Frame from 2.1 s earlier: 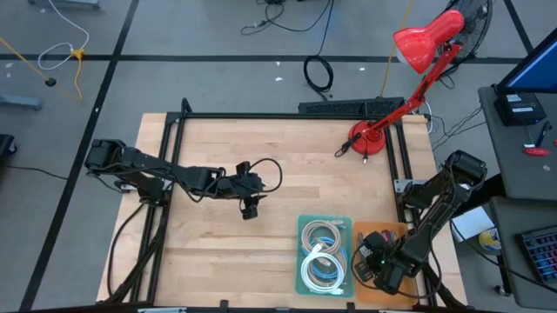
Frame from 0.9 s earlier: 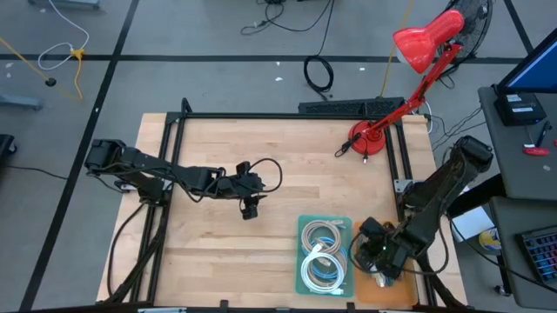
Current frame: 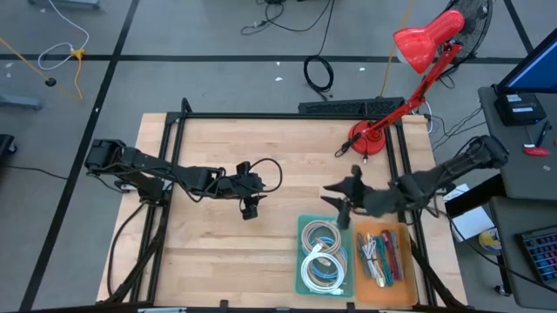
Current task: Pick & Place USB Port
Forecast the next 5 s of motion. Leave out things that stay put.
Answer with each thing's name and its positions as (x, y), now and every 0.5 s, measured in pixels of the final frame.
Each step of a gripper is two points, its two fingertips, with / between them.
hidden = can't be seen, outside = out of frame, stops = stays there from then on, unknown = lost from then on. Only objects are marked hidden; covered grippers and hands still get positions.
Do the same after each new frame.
robot's left gripper: (265, 186)/(267, 195) (264, 186)/(266, 196) (268, 185)/(269, 194) (264, 185)/(266, 195) (265, 189)/(266, 198) (267, 189)/(269, 198) (268, 189)/(269, 198) (255, 187)/(257, 193) (247, 184)/(247, 184) (232, 179)/(232, 179) (225, 176)/(225, 176)
robot's right gripper: (322, 197)/(324, 189) (303, 179)/(304, 171) (313, 148)/(314, 143) (318, 147)/(318, 147) (330, 171)/(330, 171) (342, 177)/(342, 177) stops

